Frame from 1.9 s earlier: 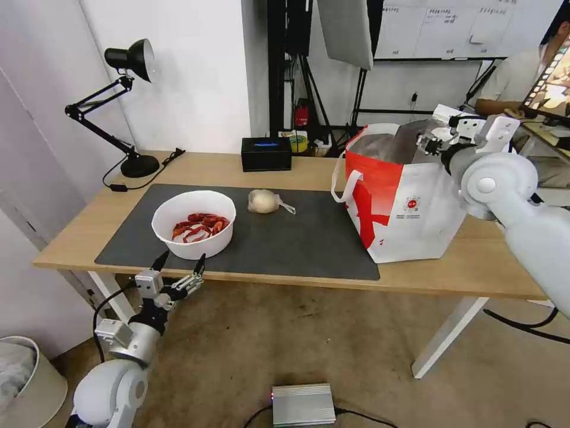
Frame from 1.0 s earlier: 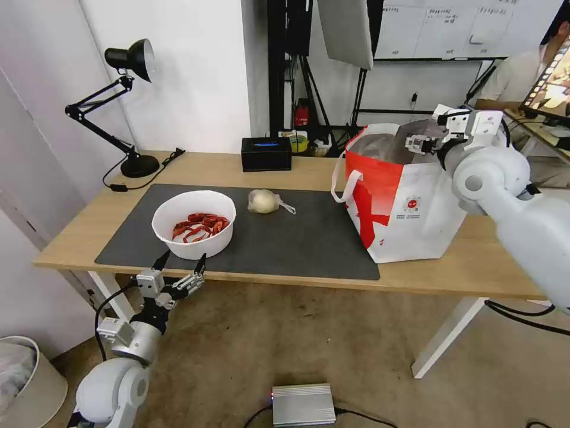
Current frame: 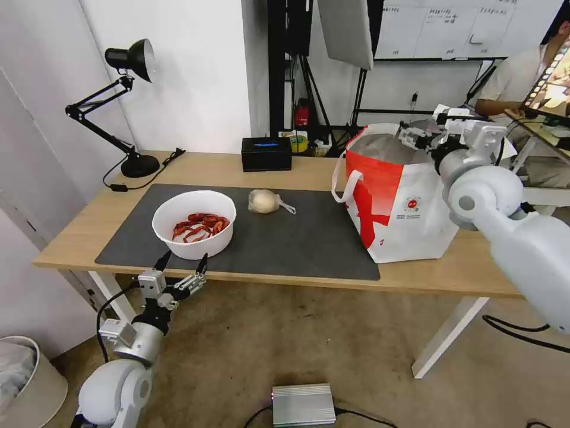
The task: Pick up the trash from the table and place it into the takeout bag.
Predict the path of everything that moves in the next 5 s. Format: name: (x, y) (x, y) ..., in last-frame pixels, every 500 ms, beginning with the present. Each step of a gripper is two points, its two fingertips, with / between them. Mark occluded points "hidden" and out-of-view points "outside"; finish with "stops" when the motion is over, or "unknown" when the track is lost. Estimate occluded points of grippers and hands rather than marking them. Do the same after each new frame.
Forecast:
robot's left gripper: (169, 253)/(207, 255) (168, 251)/(206, 253) (172, 248)/(210, 251) (169, 248)/(208, 252) (167, 249)/(206, 252) (163, 250)/(202, 254) (162, 252)/(200, 255) (160, 253)/(199, 256) (158, 255)/(198, 258) (160, 258)/(200, 262) (157, 262)/(198, 265)
robot's right gripper: (443, 124)/(402, 121) (442, 112)/(400, 112) (422, 150)/(380, 157) (408, 189)/(368, 198) (420, 217)/(377, 222) (425, 250)/(380, 251) (418, 257)/(374, 258) (411, 258)/(368, 260) (388, 247)/(347, 253) (371, 227)/(333, 236) (356, 197)/(321, 208)

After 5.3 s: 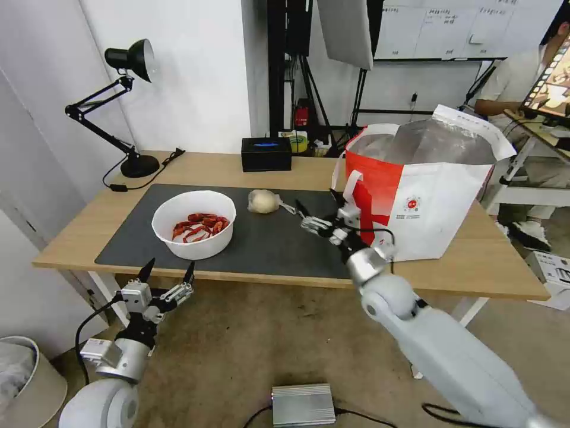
bun in clear plastic bag: (265, 202) (265, 202) (265, 202) (265, 202) (265, 202) (265, 202) (265, 200) (265, 199) (267, 192) (272, 174) (278, 170)
robot's right gripper: (333, 192)/(300, 203) (297, 159)/(264, 168) (291, 156)/(260, 163) (280, 170)/(250, 173) (279, 184)/(250, 189) (280, 191)/(251, 195) (274, 196)/(257, 198) (266, 199)/(265, 199) (267, 194)/(267, 194) (273, 169)/(273, 169) (278, 171)/(278, 171)

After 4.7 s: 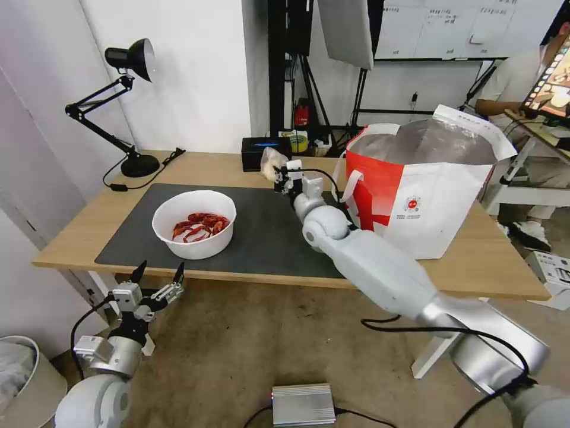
bun in clear plastic bag: (274, 165) (281, 173) (307, 191) (324, 202) (352, 180) (391, 139) (430, 99) (448, 96) (457, 107) (451, 130) (444, 135)
robot's left gripper: (145, 263)/(184, 264) (146, 263)/(184, 264) (148, 264)/(186, 265) (160, 264)/(198, 266) (164, 264)/(201, 267) (167, 263)/(204, 267) (167, 264)/(204, 267) (169, 264)/(206, 267) stops
robot's right gripper: (276, 166)/(276, 166) (281, 173)/(281, 173) (305, 192)/(305, 192) (328, 204)/(327, 204) (349, 188)/(349, 188) (391, 139)/(391, 139) (433, 95)/(433, 95) (455, 82)/(454, 82) (459, 112)/(459, 112) (454, 130)/(454, 130) (454, 135)/(444, 131)

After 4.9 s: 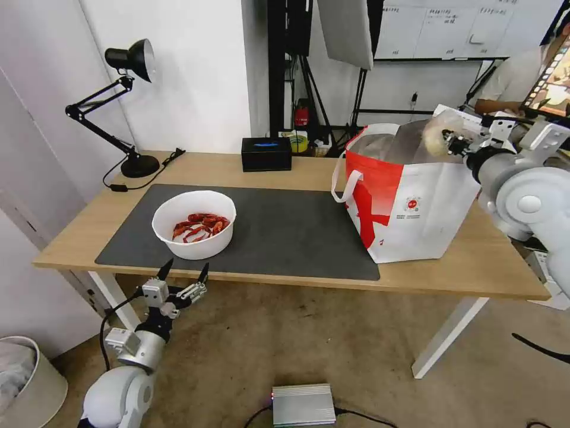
robot's left gripper: (171, 261)/(208, 265) (172, 262)/(209, 266) (171, 262)/(208, 265) (171, 261)/(208, 264) (171, 260)/(208, 264) (171, 260)/(208, 263) (170, 260)/(207, 264) (168, 258)/(206, 262) (169, 249)/(207, 254) (170, 237)/(208, 242) (165, 222)/(204, 230)
robot's right gripper: (454, 134)/(446, 132) (462, 139)/(432, 129) (464, 124)/(426, 112) (439, 119)/(401, 119) (432, 147)/(393, 154) (442, 188)/(399, 196) (444, 227)/(401, 231) (437, 256)/(392, 257) (423, 261)/(379, 263) (414, 268)/(371, 271) (414, 268)/(371, 271)

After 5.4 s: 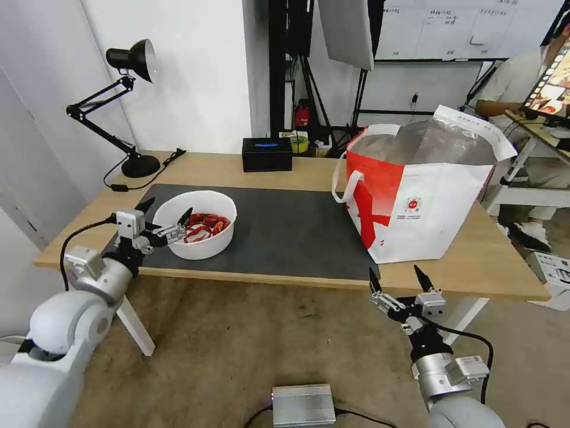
white bowl of crayfish shells: (194, 224) (194, 224) (194, 224) (194, 224) (194, 224) (195, 223) (198, 224) (201, 224) (208, 225) (226, 228) (244, 231)
robot's left gripper: (152, 199)/(192, 209) (156, 187)/(192, 197) (148, 197)/(181, 206) (147, 196)/(178, 206) (152, 209)/(182, 220) (160, 212)/(187, 222) (172, 217)/(183, 222) (179, 219)/(179, 219) (182, 214)/(183, 214) (196, 207)/(196, 207) (219, 203)/(219, 203)

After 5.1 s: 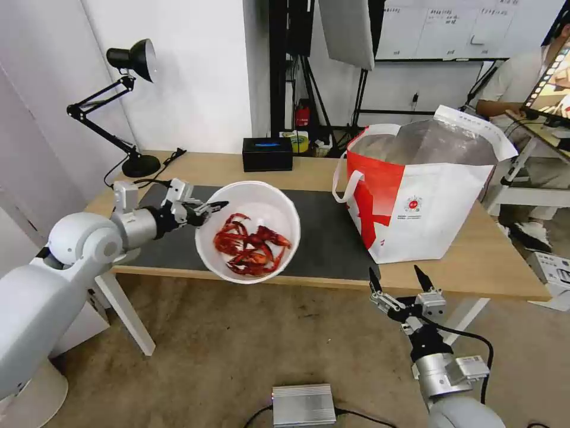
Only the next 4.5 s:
white bowl of crayfish shells: (248, 232) (271, 235) (311, 218) (350, 185) (393, 166) (426, 141) (456, 116) (469, 103) (459, 104) (434, 115)
robot's left gripper: (226, 202)/(226, 202) (253, 198)/(253, 198) (291, 181)/(291, 181) (327, 148)/(327, 148) (369, 128)/(370, 128) (394, 104)/(394, 104) (410, 91)/(410, 91) (416, 91)/(416, 91) (398, 89)/(398, 89) (378, 107)/(378, 107)

